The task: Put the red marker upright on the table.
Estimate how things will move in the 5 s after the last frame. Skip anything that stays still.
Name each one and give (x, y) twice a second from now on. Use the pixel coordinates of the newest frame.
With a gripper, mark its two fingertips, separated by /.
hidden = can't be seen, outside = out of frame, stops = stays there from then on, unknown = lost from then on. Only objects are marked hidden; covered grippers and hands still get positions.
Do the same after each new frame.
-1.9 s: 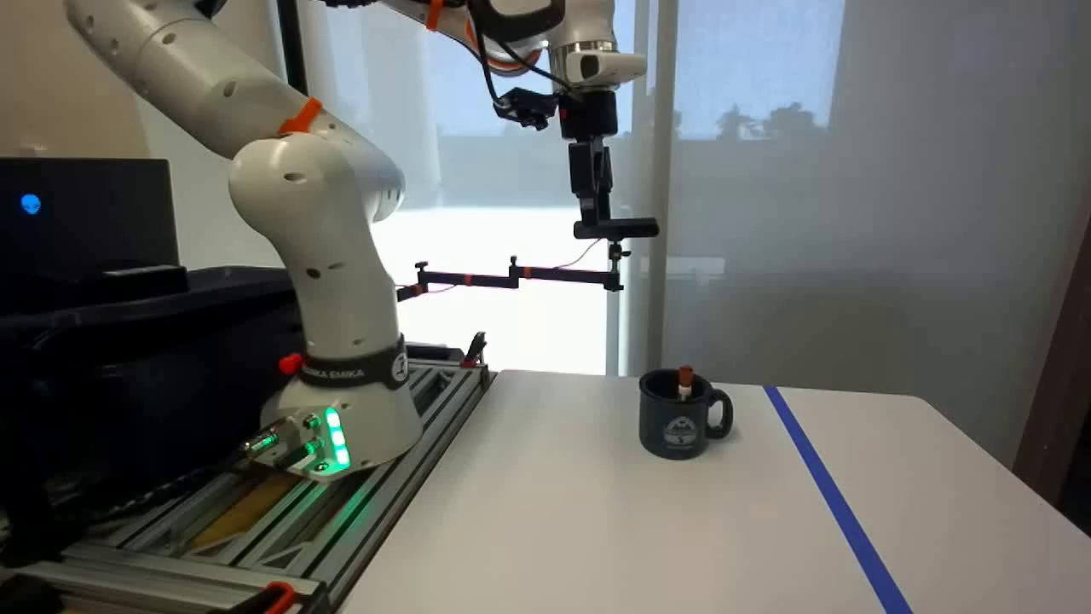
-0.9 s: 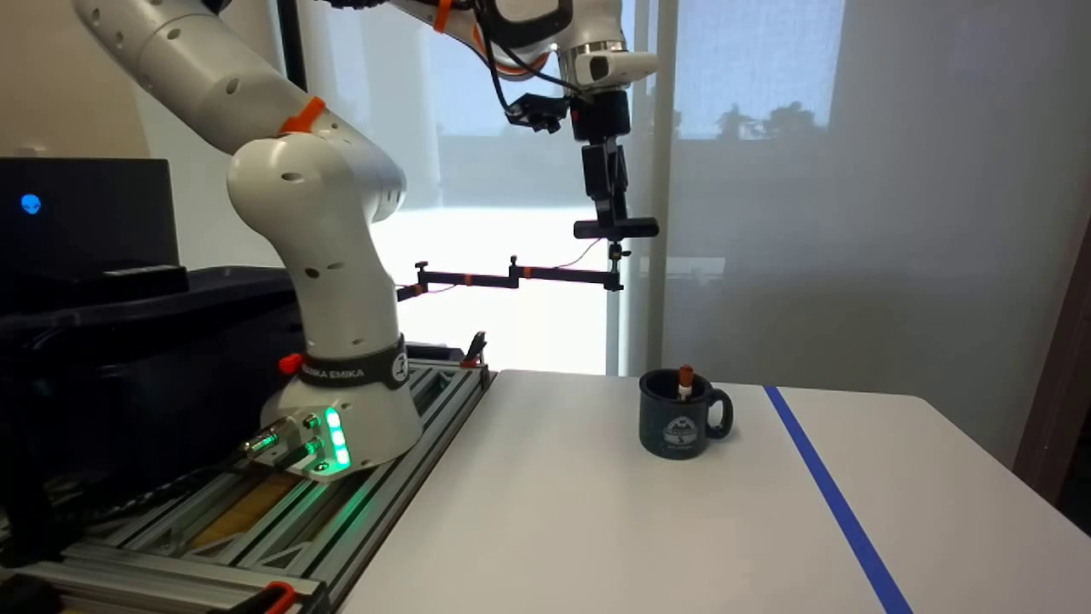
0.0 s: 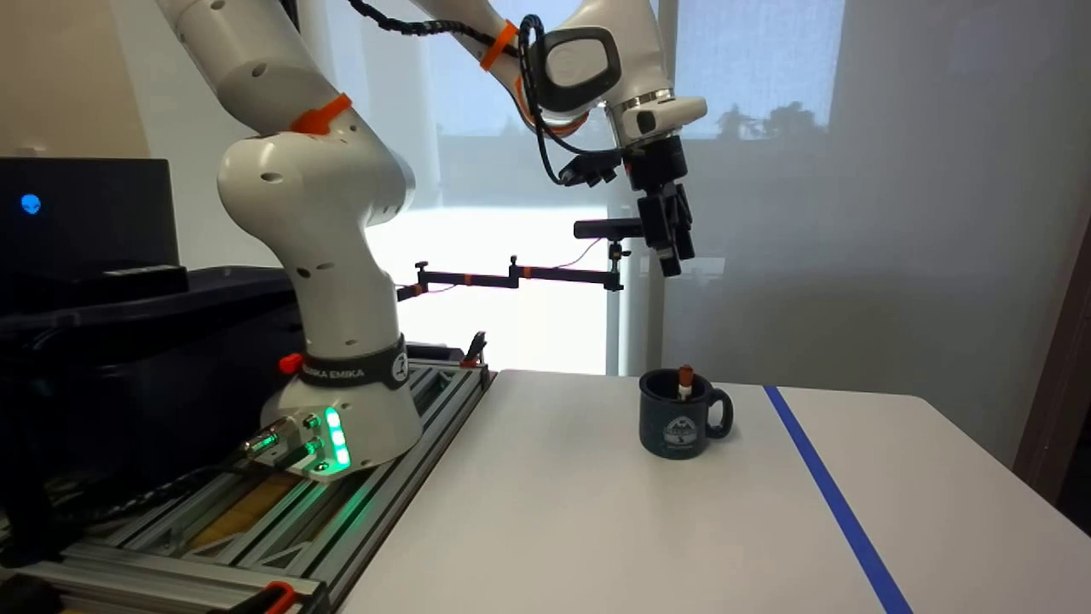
red-capped marker: (682, 406) (682, 406) (682, 406) (682, 406) (682, 406) (682, 406) (682, 406) (681, 406) (680, 404) (679, 386) (683, 338)
gripper: (675, 275)/(687, 260) (682, 306)/(699, 292) (676, 336)/(697, 323) (669, 361)/(694, 346) (670, 381)/(694, 362) (665, 395)/(690, 374) (668, 394)/(694, 372) (677, 394)/(693, 380) (684, 390)/(689, 385) (681, 376)/(687, 371) (687, 321)/(693, 318)

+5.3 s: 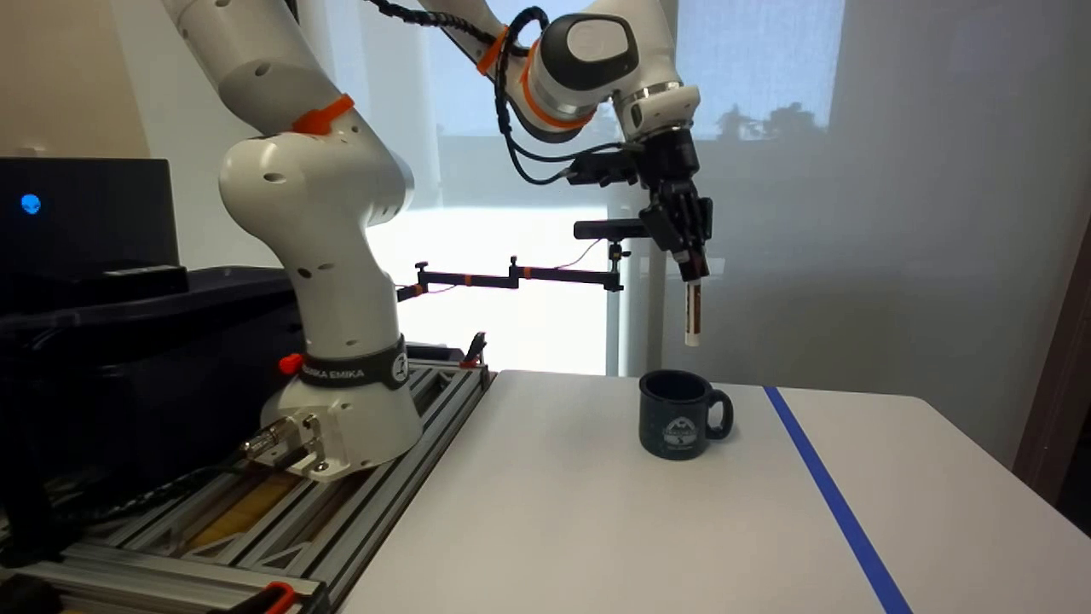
red-capped marker: (692, 302) (706, 306) (718, 350) (710, 396) (701, 431) (694, 453) stops
gripper: (694, 280)/(701, 278) (707, 277)/(716, 274) (716, 328)/(726, 324) (711, 381)/(721, 377) (702, 416)/(713, 411) (694, 435)/(704, 429) (693, 437)/(703, 430) (682, 436)/(716, 415) (681, 424)/(723, 397) (681, 372)/(719, 355) (663, 338)/(681, 333)

